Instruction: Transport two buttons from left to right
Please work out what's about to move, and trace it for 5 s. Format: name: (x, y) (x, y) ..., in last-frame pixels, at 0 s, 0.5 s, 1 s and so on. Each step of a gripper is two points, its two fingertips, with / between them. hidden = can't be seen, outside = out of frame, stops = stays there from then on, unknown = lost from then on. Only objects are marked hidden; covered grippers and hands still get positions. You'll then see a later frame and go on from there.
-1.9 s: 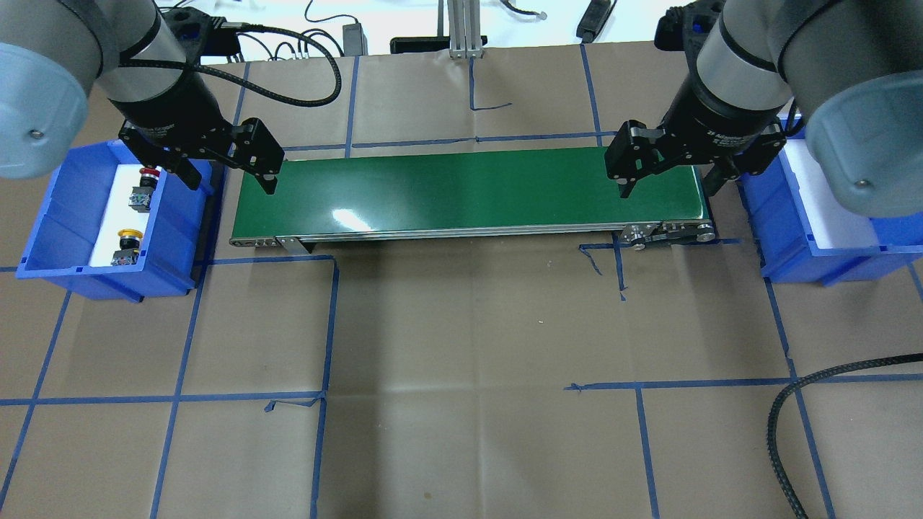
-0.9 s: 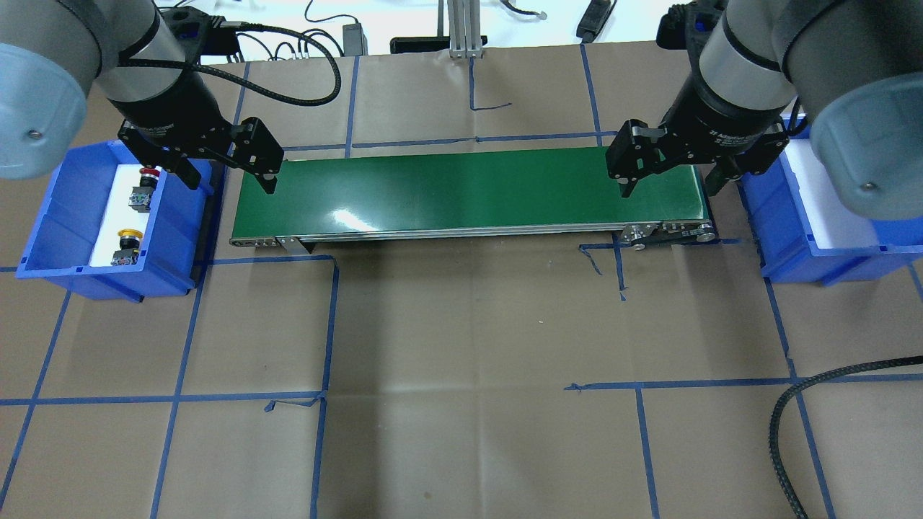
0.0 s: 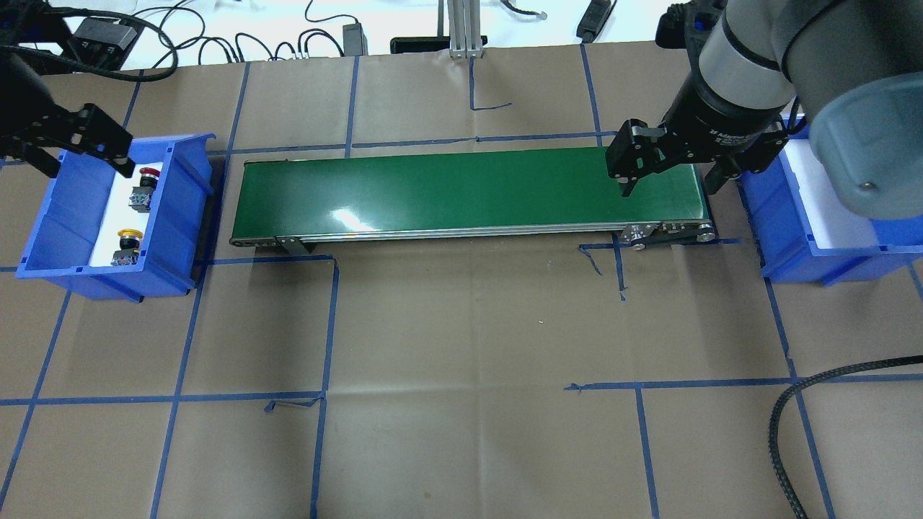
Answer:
yellow-capped push button: (127, 247) (127, 247) (127, 247) (127, 247) (126, 246) (123, 246) (121, 245) (103, 227) (75, 196) (76, 167) (174, 156)
robot's left gripper: (63, 171)/(132, 171) outside/(46, 189) (7, 194)/(65, 193) (52, 212)/(104, 211) (94, 243)/(142, 242) (106, 261)/(152, 260) (115, 261)/(142, 260) (95, 244)/(116, 242) (32, 209)/(56, 208) (62, 177)/(86, 177) (180, 156)/(204, 157)

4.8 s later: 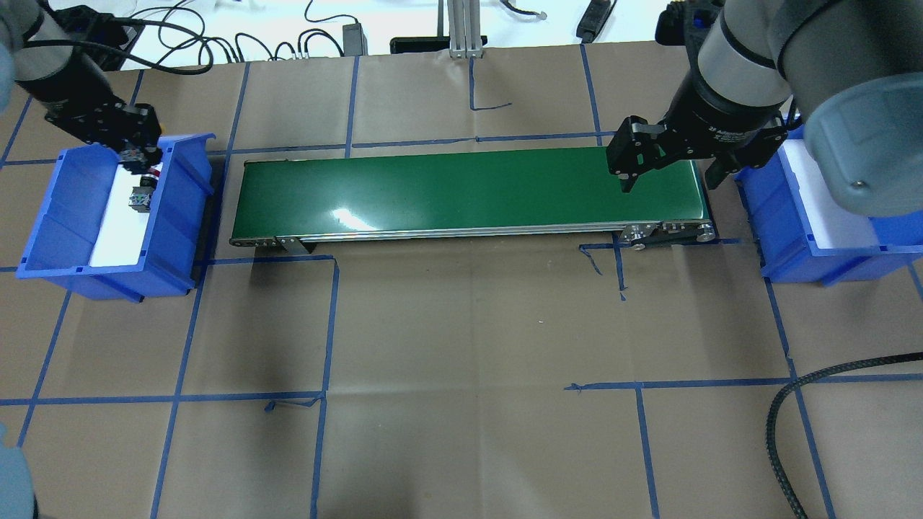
yellow-capped push button: (137, 151) (239, 165) (292, 186) (308, 188) (322, 189) (337, 190) (349, 189) (361, 189) (373, 189) (385, 189) (397, 188)
robot's left gripper: (130, 159)/(154, 160) (243, 168)/(267, 169) (285, 192)/(307, 192) (294, 197)/(321, 197) (273, 176)/(326, 171) (246, 158)/(305, 153) (180, 139)/(240, 135) (90, 153)/(148, 150) (54, 170)/(109, 167) (79, 180)/(129, 179) (108, 193)/(154, 192)
robot's right gripper: (626, 185)/(704, 183) (625, 186)/(702, 184) (623, 187)/(700, 186) (623, 188)/(700, 186) (623, 187)/(700, 185) (619, 184)/(695, 182) (604, 145)/(673, 143) (591, 145)/(653, 144) (579, 150)/(637, 149) stops

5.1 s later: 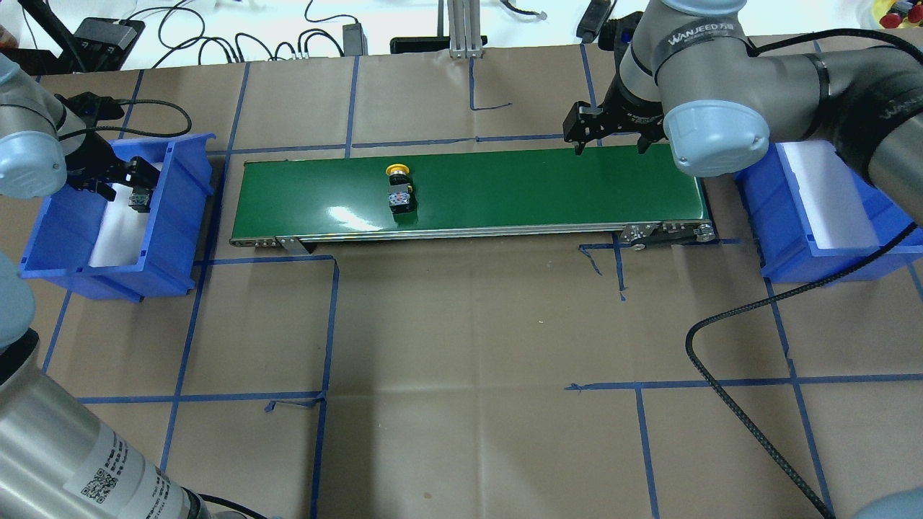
yellow-capped push button: (399, 187) (412, 187) (424, 186) (436, 186) (448, 185) (460, 185) (473, 184) (486, 183) (500, 183) (513, 182) (527, 182)
red-capped push button: (144, 189) (144, 189) (131, 182) (107, 171) (99, 160) (156, 150) (212, 156) (258, 167) (266, 180) (270, 186) (287, 187)
robot's left gripper: (115, 197)/(160, 195) (134, 198)/(161, 198) (131, 194)/(150, 193) (97, 181)/(119, 179) (81, 169)/(104, 168) (147, 154)/(172, 152) (227, 157)/(251, 155) (251, 172)/(275, 170) (266, 183)/(288, 182) (263, 192)/(285, 191) (243, 186)/(293, 180)
robot's right gripper: (580, 149)/(637, 148) (579, 148)/(637, 148) (579, 149)/(637, 149) (579, 148)/(637, 148) (579, 150)/(636, 149) (575, 150)/(632, 149) (569, 151)/(627, 150) (568, 156)/(625, 155) (561, 163)/(616, 163) (549, 161)/(602, 164) (544, 163)/(595, 174)

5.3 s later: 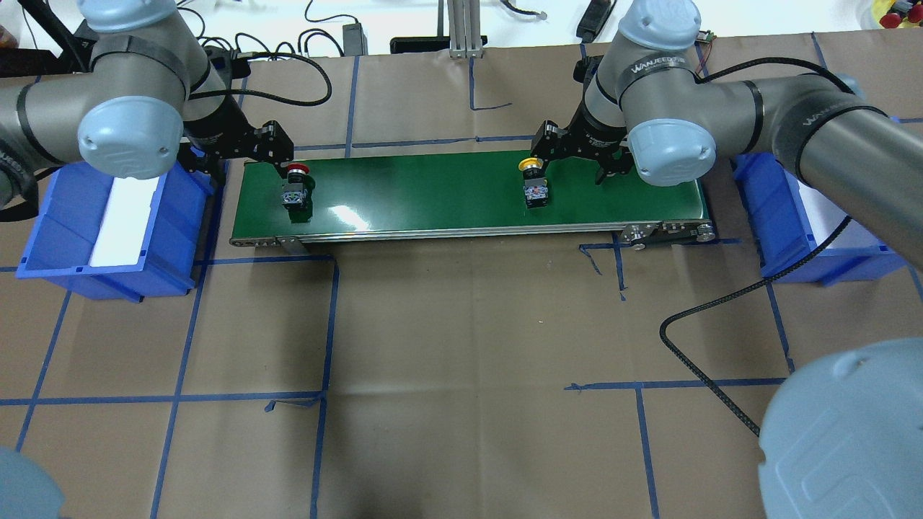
yellow-capped push button: (534, 182) (548, 182) (561, 182) (575, 182) (589, 179) (656, 131) (802, 101) (834, 134) (845, 176) (843, 208) (840, 218)
red-capped push button: (296, 187) (308, 187) (321, 186) (335, 186) (348, 185) (361, 185) (375, 183) (388, 183) (402, 183) (416, 181) (429, 181)
robot's left gripper: (229, 182)/(284, 175) (209, 194)/(273, 181) (184, 230)/(255, 216) (191, 208)/(264, 198) (199, 196)/(272, 186) (201, 187)/(273, 178) stops
robot's right gripper: (544, 168)/(595, 179) (542, 173)/(592, 183) (542, 179)/(592, 190) (549, 187)/(590, 195) (574, 189)/(596, 190) (627, 139)/(652, 139) (776, 108)/(803, 108) (842, 137)/(869, 137) (844, 183)/(869, 182) (824, 219)/(848, 217) (817, 239)/(841, 237)

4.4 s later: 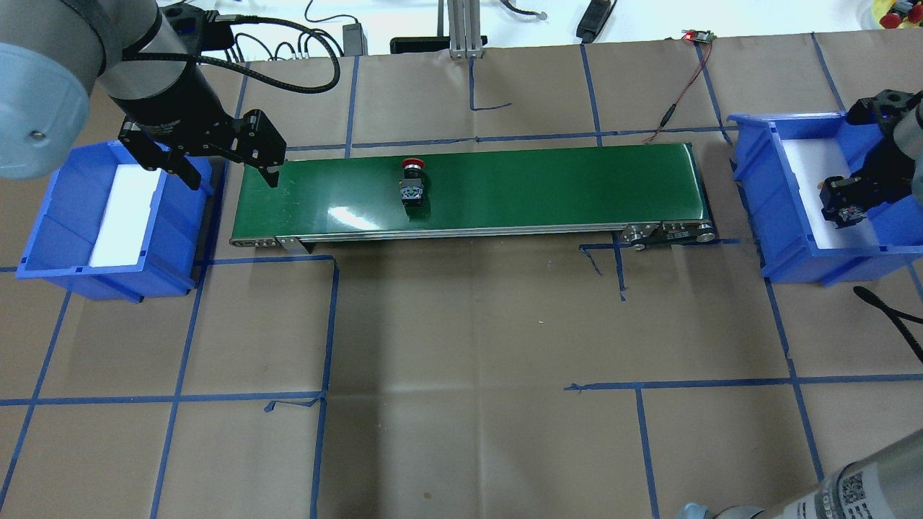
yellow-capped push button: (844, 206) (841, 215) (837, 225) (835, 227) stops
red-capped push button: (412, 182) (425, 181) (438, 180) (452, 180) (466, 179) (479, 179) (493, 179) (506, 179) (520, 179) (536, 176) (559, 167)
robot's right gripper: (829, 213)/(853, 211) (817, 236)/(841, 233) (819, 241)/(846, 238) (820, 211)/(877, 203) (827, 128)/(892, 117) (721, 91)/(789, 87) (559, 109)/(623, 106) (520, 151)/(578, 147) (518, 171)/(573, 170) (516, 181)/(567, 182) (517, 187)/(566, 188)

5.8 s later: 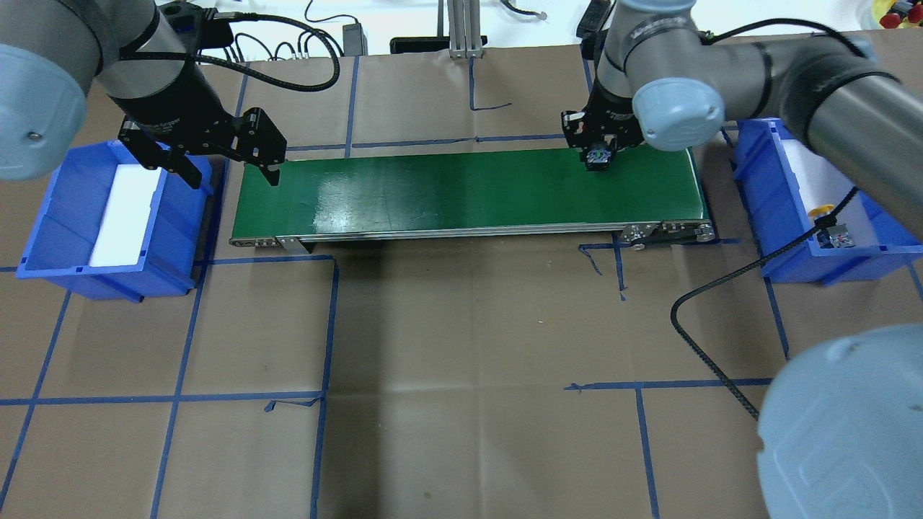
red-capped push button: (597, 150) (736, 127) (833, 124) (836, 145) (816, 160) (805, 164) stops
robot's right gripper: (585, 158)/(608, 158) (715, 119)/(742, 119) (829, 128)/(856, 127) (824, 151)/(847, 151) (797, 175)/(818, 174) (792, 167)/(825, 165) (798, 132)/(851, 126) (818, 90)/(884, 90) (740, 108)/(820, 118) (675, 165)/(756, 175) (616, 188)/(698, 195)

